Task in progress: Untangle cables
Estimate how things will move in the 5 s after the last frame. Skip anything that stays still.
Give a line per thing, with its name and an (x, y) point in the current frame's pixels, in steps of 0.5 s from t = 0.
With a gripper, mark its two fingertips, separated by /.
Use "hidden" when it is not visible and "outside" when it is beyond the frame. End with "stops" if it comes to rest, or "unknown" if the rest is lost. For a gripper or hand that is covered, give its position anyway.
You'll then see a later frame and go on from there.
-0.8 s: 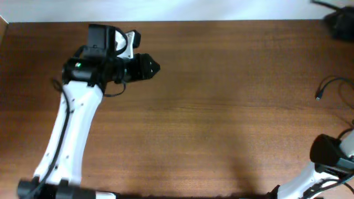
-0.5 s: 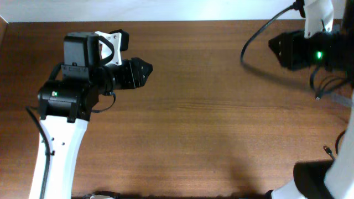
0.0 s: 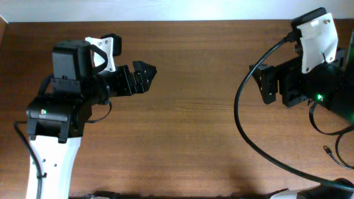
robot's left gripper: (128, 73)/(156, 70) (99, 98)/(130, 86) (76, 116)/(100, 106) (87, 124)/(116, 118) (97, 120)/(127, 121) stops
robot's right gripper: (251, 68)/(293, 49) (250, 68)/(292, 48) (250, 67)/(292, 48) (250, 68)/(291, 48) (250, 67)/(292, 48) (216, 29)/(252, 4) (233, 99)/(264, 81) (247, 123)/(276, 114) (247, 121)/(277, 115) (261, 119)/(291, 121) (256, 120)/(286, 120)

